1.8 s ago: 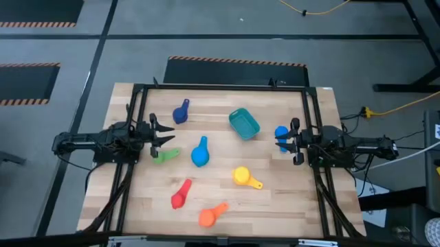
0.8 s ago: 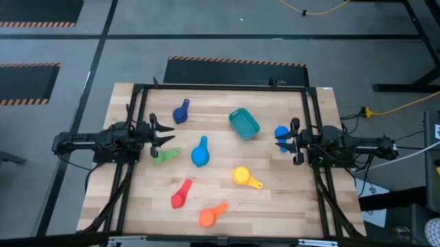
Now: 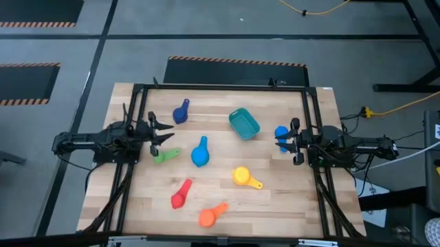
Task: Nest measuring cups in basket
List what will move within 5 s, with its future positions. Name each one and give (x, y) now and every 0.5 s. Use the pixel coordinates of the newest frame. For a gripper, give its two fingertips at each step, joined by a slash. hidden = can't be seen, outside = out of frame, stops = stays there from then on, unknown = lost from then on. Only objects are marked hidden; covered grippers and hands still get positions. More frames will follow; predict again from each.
robot's left gripper: (174, 127)/(175, 133) (174, 124)/(175, 130) (180, 113)/(181, 119) (192, 101)/(193, 107) (209, 103)/(208, 107) (212, 115)/(211, 118) (213, 125)/(212, 128) (207, 131)/(207, 134) (206, 135)/(206, 139) stops

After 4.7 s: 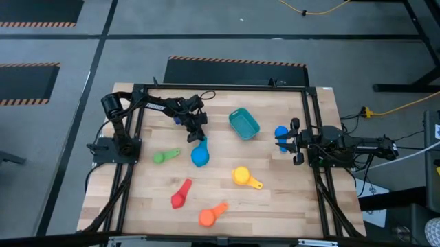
light blue measuring cup: (201, 154) (201, 154) (201, 154) (201, 157) (201, 157) (209, 147) (213, 133) (210, 126) (208, 131) (210, 135) (213, 137)
robot's left gripper: (205, 137)/(204, 141) (205, 138)/(204, 142) (205, 140)/(204, 143) (204, 142)/(204, 142) (205, 142)/(205, 142) (216, 133)/(216, 133) (214, 118)/(214, 118) (207, 117)/(207, 117) (210, 131)/(210, 131) (215, 140)/(215, 140) (216, 144)/(216, 144)

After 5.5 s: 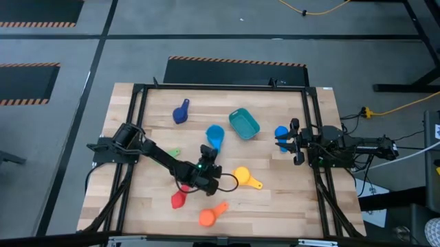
robot's left gripper: (219, 150)/(218, 152) (219, 153)/(219, 156) (219, 153)/(219, 156) (220, 153)/(220, 158) (220, 153)/(219, 158) (219, 154)/(219, 159) (219, 156)/(219, 160) (217, 158)/(217, 162) (210, 145)/(209, 151) (202, 140)/(201, 146) (192, 143)/(191, 149)

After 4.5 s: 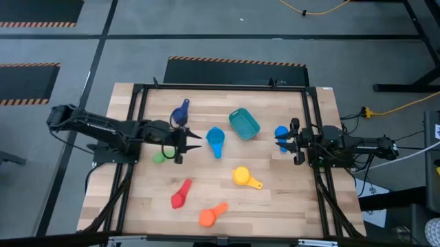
robot's left gripper: (202, 140)/(201, 146) (192, 143)/(191, 149) stops
robot's right gripper: (276, 143)/(275, 138) (277, 142)/(277, 137) (285, 139)/(284, 134) (275, 157)/(274, 155) (270, 171)/(272, 171) (268, 186)/(271, 185) (266, 188)/(269, 188) (263, 189)/(267, 189) (259, 187)/(263, 187) (257, 187)/(261, 187) (256, 185)/(259, 185)

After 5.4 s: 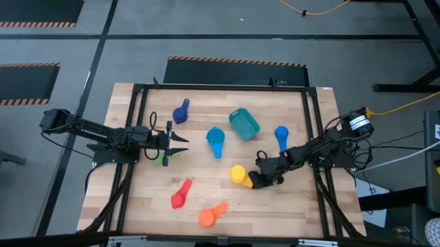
yellow measuring cup: (241, 176) (239, 177) (233, 173) (227, 169) (221, 161) (218, 139) (218, 129) stops
robot's left gripper: (189, 142)/(189, 149) (189, 142)/(189, 149) (189, 142)/(189, 149) (189, 142)/(189, 149) (189, 142)/(189, 149) (189, 142)/(189, 149) (190, 137)/(189, 144) (194, 138)/(193, 145) (210, 126)/(211, 133) (214, 122)/(216, 128) (214, 126)/(215, 132)
robot's right gripper: (252, 188)/(256, 188) (253, 187)/(254, 187) (249, 181)/(249, 181) (241, 176)/(241, 176) (241, 160)/(241, 159) (238, 133)/(238, 133) (239, 123)/(240, 123) (240, 121)/(240, 121) (240, 119)/(240, 119) (240, 118)/(240, 118) (235, 117)/(235, 116)

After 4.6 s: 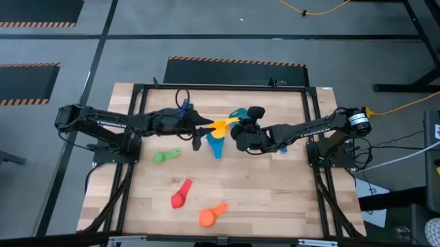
robot's left gripper: (214, 123)/(216, 129) (214, 126)/(216, 132) (213, 129)/(214, 134) (213, 129)/(214, 134) (213, 129)/(214, 134) (213, 131)/(213, 132) (213, 130)/(213, 130) (212, 132)/(212, 132) (214, 139)/(214, 139) stops
robot's right gripper: (240, 118)/(240, 118) (235, 117)/(235, 116) (234, 117)/(234, 116) (234, 117)/(234, 116) (234, 117)/(234, 116) (233, 117)/(234, 116) (231, 122)/(231, 119) (238, 140)/(238, 134) (245, 137)/(246, 132) (238, 125)/(240, 121) (234, 126)/(236, 122)

